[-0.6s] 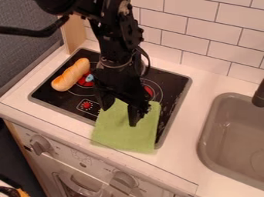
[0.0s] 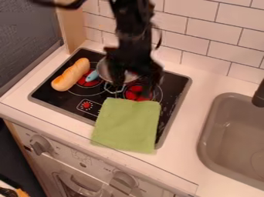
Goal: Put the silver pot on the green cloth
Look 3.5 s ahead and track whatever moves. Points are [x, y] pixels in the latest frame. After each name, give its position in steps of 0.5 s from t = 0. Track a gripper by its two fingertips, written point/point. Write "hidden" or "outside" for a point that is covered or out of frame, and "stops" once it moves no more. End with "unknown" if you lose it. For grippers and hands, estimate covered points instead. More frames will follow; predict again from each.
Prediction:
silver pot: [120, 71] [120, 71] [120, 71] [117, 70] [114, 68] [116, 69] [111, 94] [110, 115]
black robot gripper: [118, 87]/[146, 96] [118, 82]/[145, 90] [119, 77]/[144, 84] [123, 76]/[139, 81] [128, 73]/[136, 77] [130, 69]/[136, 73] [128, 95]/[134, 98] [128, 119]/[133, 123]

